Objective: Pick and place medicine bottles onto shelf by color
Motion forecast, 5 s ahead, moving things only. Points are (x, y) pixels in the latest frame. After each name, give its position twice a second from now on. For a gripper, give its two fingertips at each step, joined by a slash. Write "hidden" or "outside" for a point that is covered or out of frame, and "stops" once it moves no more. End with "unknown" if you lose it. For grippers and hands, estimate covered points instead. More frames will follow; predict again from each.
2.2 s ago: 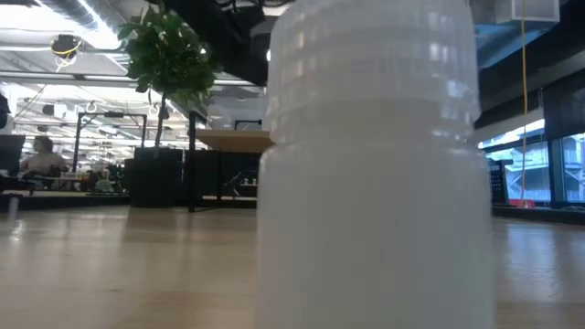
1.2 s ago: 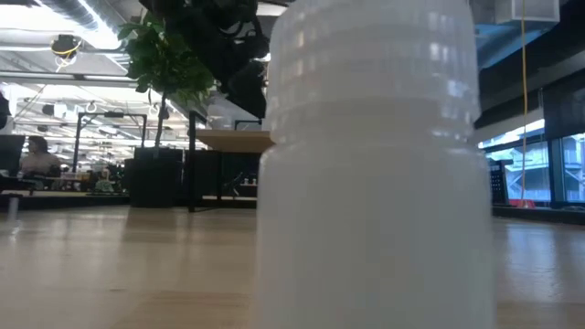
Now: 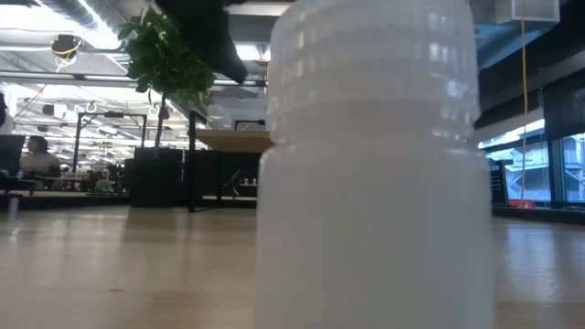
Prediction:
robot's left gripper: (245, 83)/(247, 78) (221, 65)/(222, 60) (218, 58)/(219, 54) (219, 60)/(222, 55) (219, 62)/(224, 56) (216, 65)/(217, 57) (214, 66)/(216, 58) (208, 65)/(208, 58) (206, 65)/(205, 59) (204, 68)/(202, 62) (192, 55)/(181, 41)
robot's right gripper: (351, 43)/(359, 51) (350, 41)/(357, 49) (360, 33)/(360, 52) (439, 8)/(407, 36) (480, 8)/(411, 40) (461, 38)/(376, 71) outside/(325, 38) outside/(318, 53) outside/(342, 62) (480, 30)/(318, 94) (469, 102)/(317, 139)

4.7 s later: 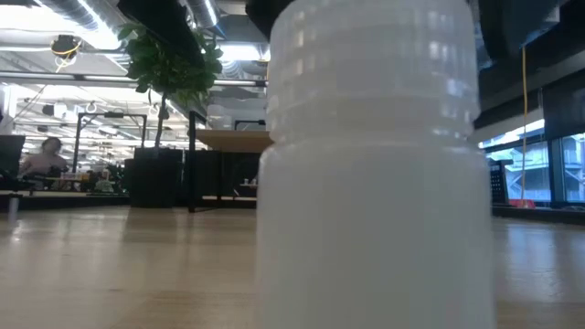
robot's left gripper: (205, 67)/(203, 60) (180, 37)/(163, 17) outside outside outside outside outside outside outside (208, 21)/(219, 10) (215, 30)/(228, 23)
robot's right gripper: (489, 41)/(321, 103) (481, 97)/(320, 136) (468, 108)/(301, 146) (482, 102)/(339, 135) (454, 123)/(328, 146) (438, 128)/(344, 146) (450, 119)/(362, 140) (349, 47)/(322, 63) (315, 33)/(311, 45) (336, 67)/(341, 71) (338, 98)/(344, 101)

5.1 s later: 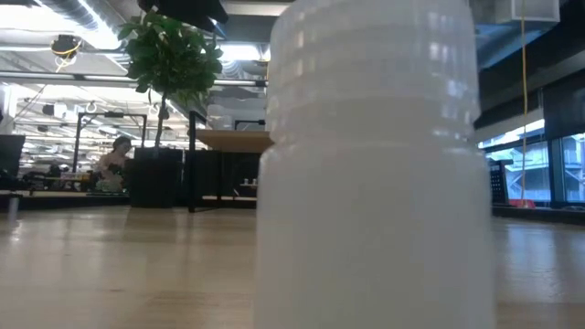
robot's right gripper: (338, 102)/(343, 104) (330, 112)/(336, 114) (333, 113)/(339, 115) (334, 116)/(340, 118) (333, 117)/(340, 119) (332, 118)/(340, 120) (329, 117)/(340, 119) (325, 110)/(335, 113) (330, 65)/(337, 70) (371, 21)/(372, 30) outside

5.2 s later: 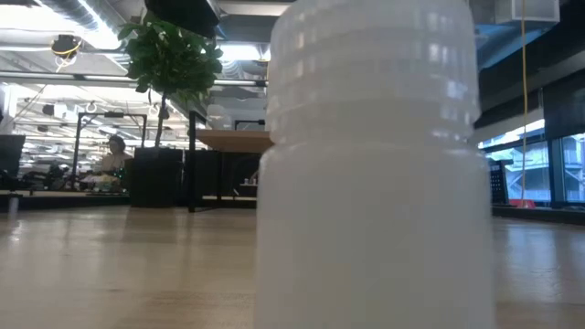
robot's left gripper: (215, 37)/(219, 27) (205, 26)/(183, 3) stops

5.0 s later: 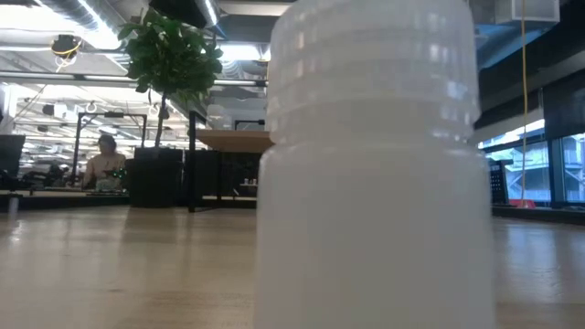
robot's left gripper: (205, 26)/(183, 4) (205, 26)/(183, 3) (205, 26)/(183, 3) (205, 26)/(183, 3) (205, 26)/(183, 3) (205, 26)/(183, 3) (205, 26)/(183, 3) (206, 25)/(185, 2) outside outside outside
robot's right gripper: outside outside outside outside outside outside outside outside (444, 5)/(440, 18) (377, 30)/(379, 36) (369, 81)/(373, 85)

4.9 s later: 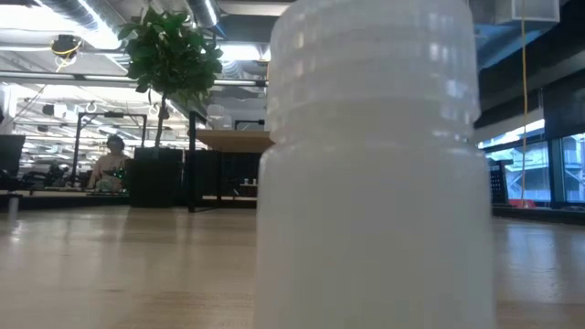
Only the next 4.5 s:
robot's left gripper: outside (260, 4)/outside stops
robot's right gripper: (370, 70)/(374, 73) (369, 106)/(374, 108) (367, 118)/(372, 119) (371, 123)/(376, 124) (370, 123)/(375, 124) (372, 126)/(378, 127) (371, 126)/(378, 128) stops

